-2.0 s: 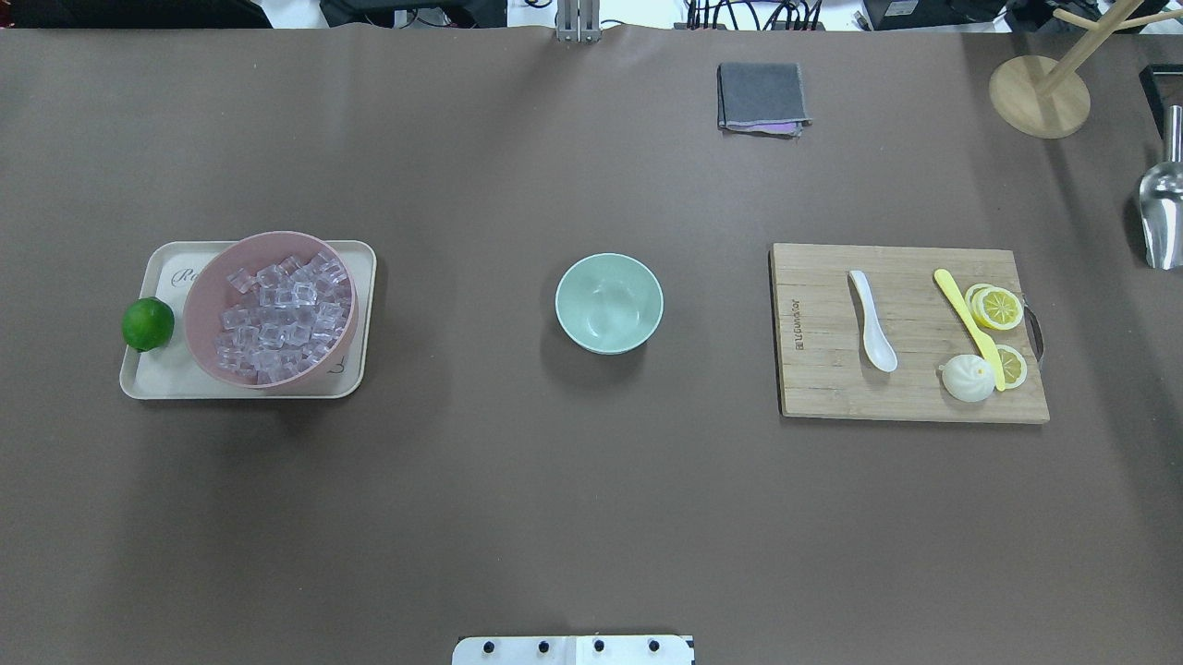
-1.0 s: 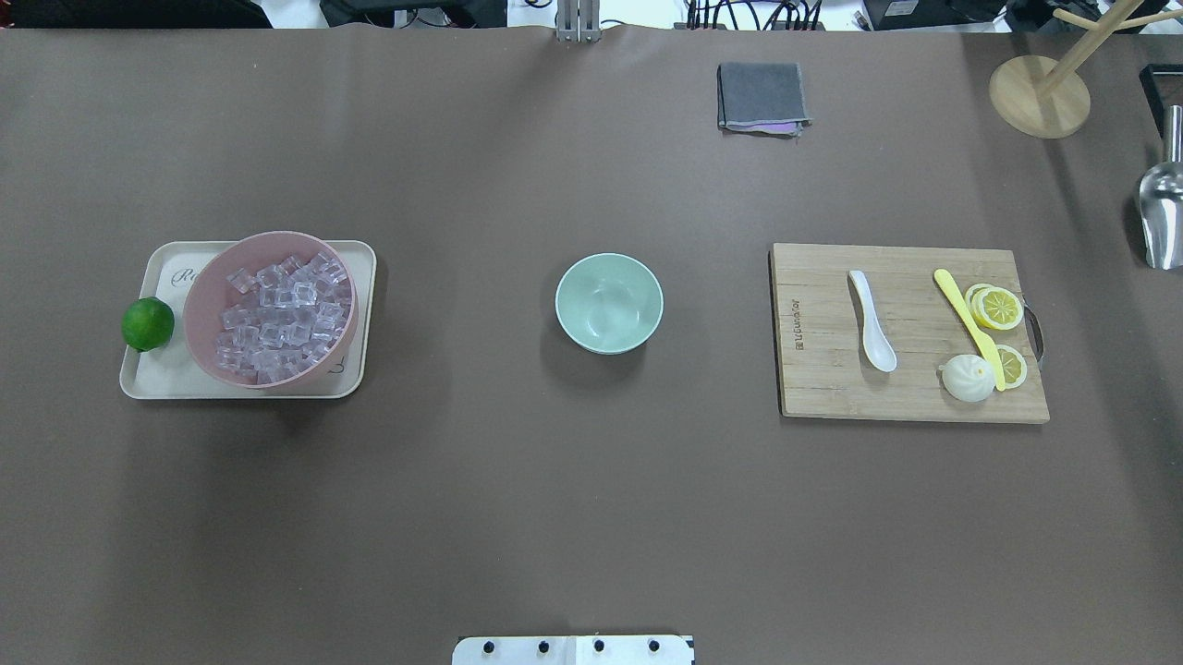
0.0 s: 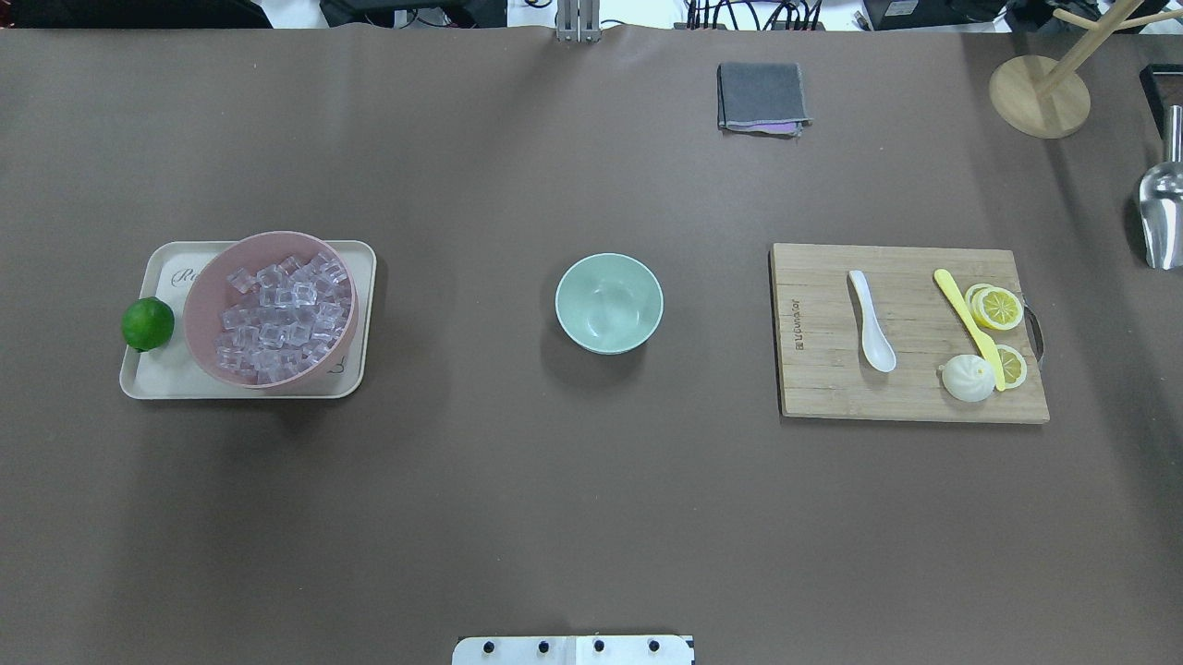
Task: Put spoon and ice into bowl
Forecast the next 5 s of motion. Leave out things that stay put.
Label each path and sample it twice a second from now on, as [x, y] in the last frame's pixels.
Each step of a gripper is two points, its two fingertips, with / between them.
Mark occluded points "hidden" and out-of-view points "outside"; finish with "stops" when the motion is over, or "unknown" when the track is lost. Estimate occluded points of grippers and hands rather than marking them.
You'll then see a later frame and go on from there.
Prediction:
white ceramic spoon: [872, 325] [872, 325] [872, 325] [872, 325] [872, 325] [872, 325] [847, 323] [770, 317] [693, 311] [647, 306] [632, 300]
robot's left gripper: outside outside [13, 220]/[89, 219] [127, 227]/[201, 223] [175, 231]/[248, 230] [178, 230]/[251, 229] [179, 230]/[252, 228] [180, 231]/[253, 229] [185, 235]/[258, 232] [191, 240]/[264, 237] [212, 259]/[285, 257]
robot's right gripper: outside outside [1100, 219]/[1163, 226] [968, 245]/[1028, 253] [873, 284]/[929, 288] [857, 307]/[902, 308] [856, 309]/[887, 310] [841, 300]/[852, 301] [714, 279]/[724, 283] [639, 269]/[650, 274] [628, 254]/[654, 268]

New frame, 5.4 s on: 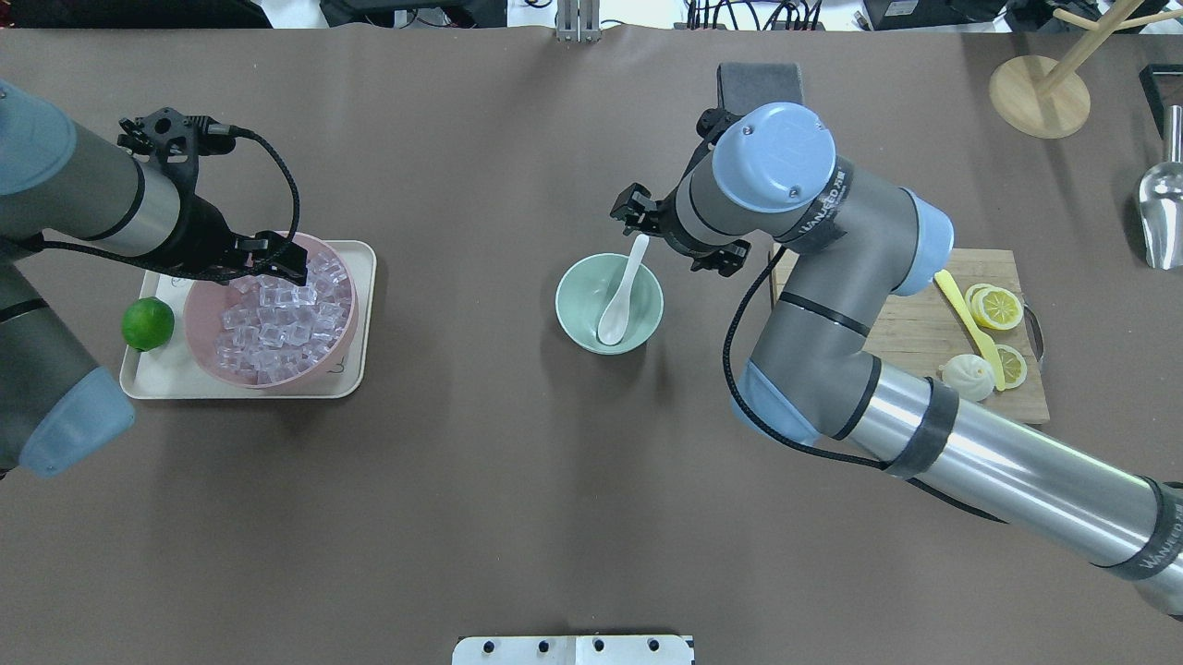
clear ice cube: [303, 292] [303, 292] hidden hidden hidden hidden hidden hidden [360, 233] [438, 239] [560, 259]
robot's left gripper: [228, 274]/[300, 277] [231, 274]/[293, 285] [248, 280]/[306, 291] [253, 285]/[309, 298] [245, 287]/[308, 300] [241, 289]/[308, 302] [247, 293]/[309, 304] [261, 300]/[310, 308] [284, 252]/[337, 259] [418, 234]/[471, 238] [548, 262]/[600, 265]
robot's right gripper: [635, 232]/[694, 263] [717, 237]/[782, 263] [792, 240]/[860, 259] [830, 234]/[898, 250] [843, 227]/[912, 244] [844, 225]/[912, 242] [852, 219]/[920, 237] [856, 217]/[924, 236] [859, 214]/[928, 234] [930, 192]/[998, 211] [1038, 181]/[1106, 194]

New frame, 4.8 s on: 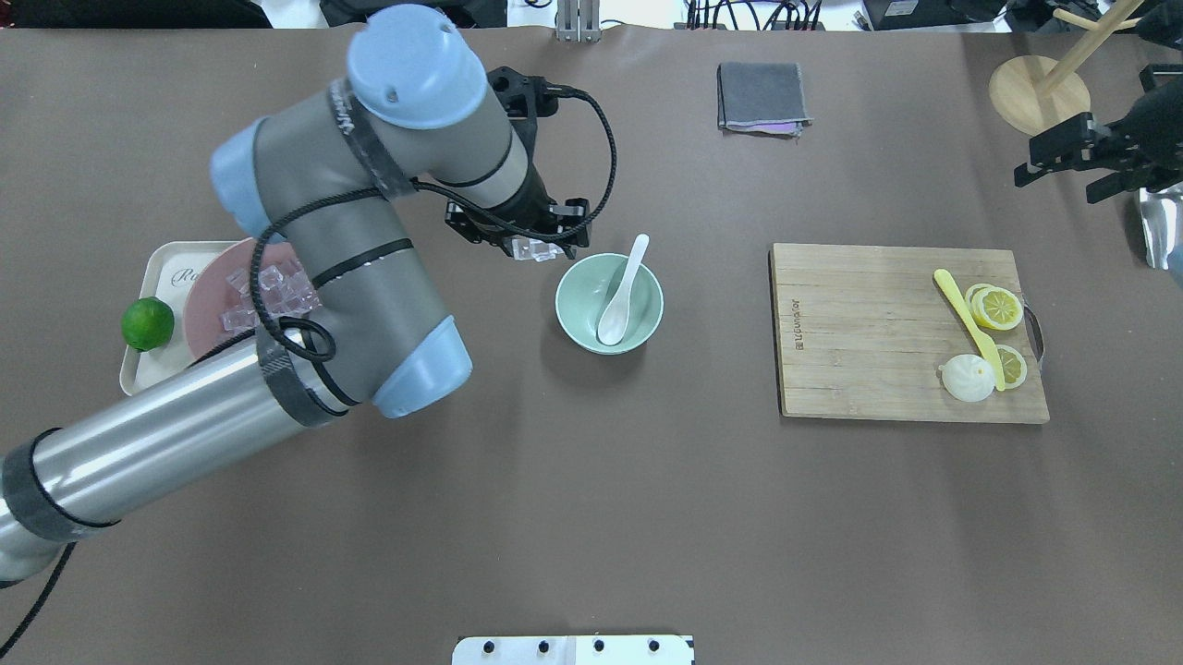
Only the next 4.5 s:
clear ice cube: [536, 248] [592, 279] [593, 314] stops
robot's left gripper: [513, 249]/[566, 252] [571, 266]/[624, 270] [496, 252]/[566, 258] [249, 183]/[324, 188] outside outside outside stops
robot's right gripper: [1017, 180]/[1085, 195] [1045, 184]/[1112, 197] [1048, 180]/[1115, 193] [1121, 160]/outside outside outside outside outside outside outside

